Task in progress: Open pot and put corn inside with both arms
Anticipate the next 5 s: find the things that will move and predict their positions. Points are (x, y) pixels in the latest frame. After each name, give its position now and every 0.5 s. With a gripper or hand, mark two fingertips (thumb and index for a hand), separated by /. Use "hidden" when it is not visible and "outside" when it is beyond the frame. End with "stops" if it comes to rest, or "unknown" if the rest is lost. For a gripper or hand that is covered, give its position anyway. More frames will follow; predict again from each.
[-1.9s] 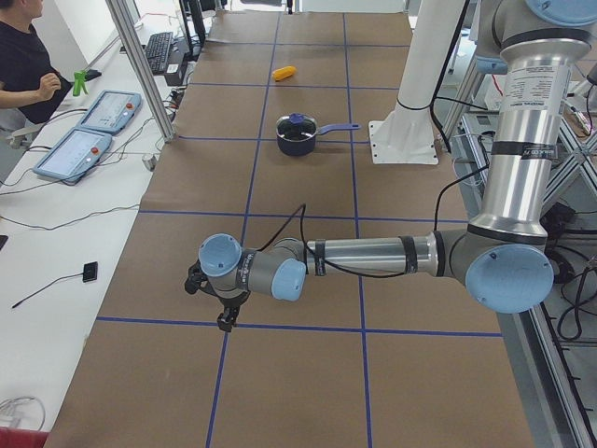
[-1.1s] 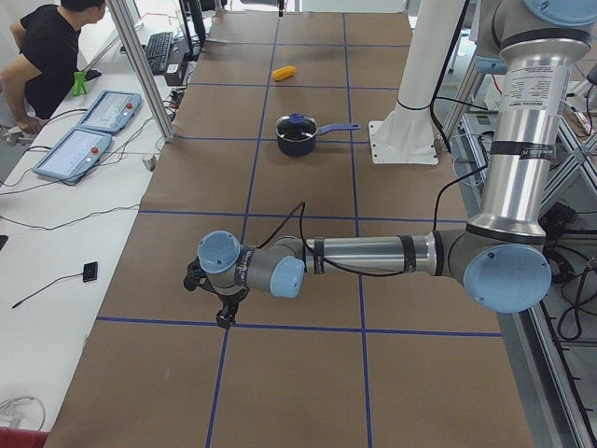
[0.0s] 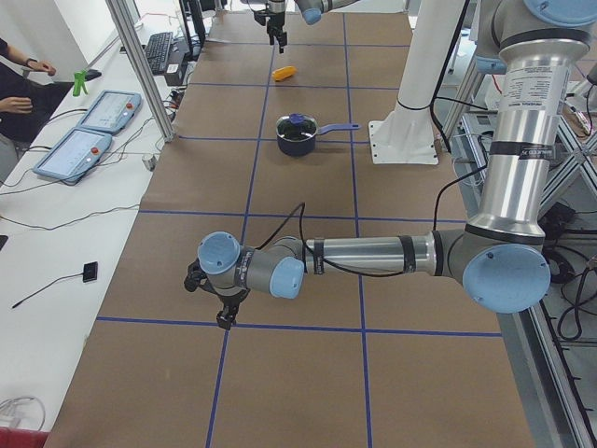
yellow corn cob: (284, 73) (284, 73) (284, 73) (284, 73) (284, 73) (284, 73) (283, 73) (283, 72) (282, 71) (277, 65) (272, 59)
hand on the left: (28, 100)/(33, 106) (18, 62)/(22, 69) (15, 41)/(19, 48) (27, 54)/(31, 59) (39, 66)/(43, 71) (48, 89)/(53, 93) (50, 96)/(57, 99) stops
hand on the right: (49, 72)/(55, 74) outside outside outside (49, 48)/(56, 45) (22, 40)/(28, 37) (7, 33)/(12, 29) (9, 34)/(14, 31) (20, 45)/(26, 42) (54, 78)/(61, 77) (52, 79)/(58, 81)
robot's left gripper: (232, 322)/(246, 292) (234, 321)/(247, 292) (236, 323)/(249, 294) (236, 324)/(249, 294) (236, 324)/(249, 294) (236, 324)/(249, 294) (236, 324)/(249, 294) (236, 324)/(249, 294) (235, 323)/(248, 293) (230, 316)/(243, 287) (220, 265)/(230, 238)
robot's right gripper: (281, 55)/(273, 47) (284, 65)/(276, 57) (289, 72)/(281, 65) (290, 76)/(282, 68) (288, 78)/(281, 71) (288, 78)/(281, 72) (287, 77)/(282, 73) (287, 77)/(282, 73) (285, 76)/(280, 72) (280, 70)/(277, 67) (272, 62)/(269, 58)

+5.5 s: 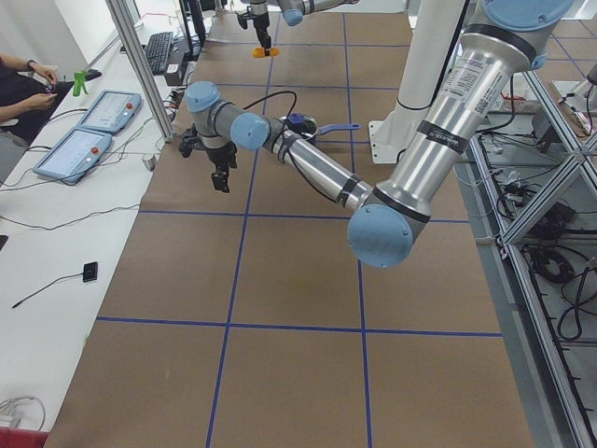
yellow corn cob: (266, 52) (264, 53) (263, 54) (263, 55) (264, 58) (265, 60) (265, 60) (266, 60) (266, 61) (267, 64) (267, 67)
hand on the right: (49, 81)/(55, 85) (73, 47)/(81, 46) (112, 32)/(121, 30) (120, 42)/(129, 41) (89, 63)/(97, 63) (58, 84)/(66, 85) stops
robot's left gripper: (226, 193)/(234, 171) (248, 151)/(253, 132) (273, 128)/(277, 112) (288, 123)/(293, 108) (291, 125)/(296, 110) (292, 127)/(297, 113) (293, 129)/(297, 116) (297, 128)/(300, 117) (299, 127)/(301, 117) (297, 124)/(300, 115) (288, 123)/(291, 113)
robot's right gripper: (268, 57)/(265, 54) (265, 57)/(263, 54) (265, 58)/(263, 55) (266, 63)/(264, 60) (267, 65)/(265, 62) (267, 66)/(265, 62) (268, 66)/(266, 63) (268, 66)/(266, 63) (268, 66)/(266, 63) (268, 67)/(266, 64) (270, 71)/(267, 68)

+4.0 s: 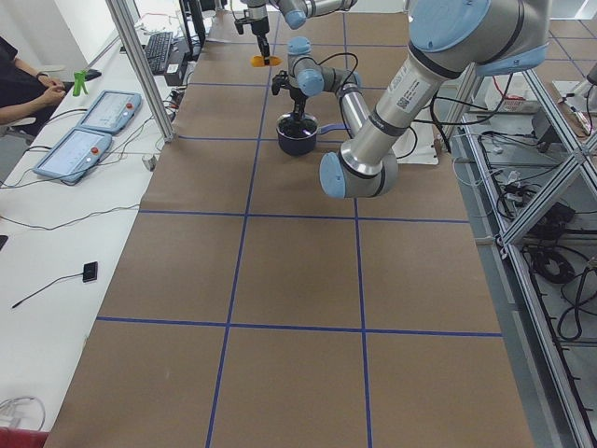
yellow corn cob: (266, 61) (267, 64) (268, 67) (274, 76) (283, 90) (289, 105) (293, 117) (297, 129) (298, 135) stops
glass pot lid with blue knob: (298, 125) (291, 125) (285, 124) (275, 138) (265, 160) (260, 182) (267, 203) (273, 224) (278, 238) (282, 245) (282, 245)
hand on the left: (58, 87)/(65, 91) (58, 86)/(66, 91) (59, 86)/(66, 91) (58, 86)/(66, 91) (58, 87)/(64, 91) (59, 87)/(65, 92) (56, 94)/(62, 98) (53, 102)/(59, 104) (39, 109)/(39, 110) (18, 114)/(7, 116) (15, 111)/(5, 115)
hand on the right: (55, 86)/(63, 87) (55, 85)/(63, 86) (55, 85)/(63, 86) (55, 85)/(63, 87) (55, 86)/(63, 87) (58, 83)/(66, 85) (94, 61)/(102, 61) (129, 39)/(138, 37) (153, 38)/(162, 35) (164, 54)/(173, 50) outside
robot's left gripper: (299, 127)/(301, 117) (297, 124)/(300, 115) (287, 123)/(291, 113) (276, 139)/(280, 128) (264, 162)/(271, 151) (259, 184)/(267, 173) (259, 195)/(268, 184) (270, 223)/(279, 211) (275, 246)/(283, 233) (279, 246)/(287, 232) (270, 246)/(283, 224)
robot's right gripper: (268, 66)/(266, 63) (268, 67)/(266, 64) (270, 71)/(268, 68) (276, 82)/(274, 78) (286, 94)/(283, 91) (291, 111)/(288, 108) (296, 118)/(290, 114) (297, 116)/(289, 110) (297, 115)/(289, 109) (297, 115)/(289, 109) (291, 110)/(283, 104)

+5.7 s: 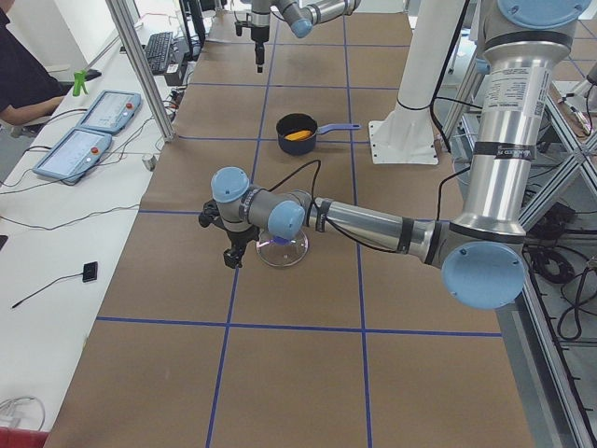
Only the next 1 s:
robot's left gripper: (240, 264)/(256, 240) (238, 288)/(257, 263) (241, 301)/(260, 274)
robot's right gripper: (262, 76)/(260, 69) (249, 49)/(248, 38) (256, 18)/(256, 7)

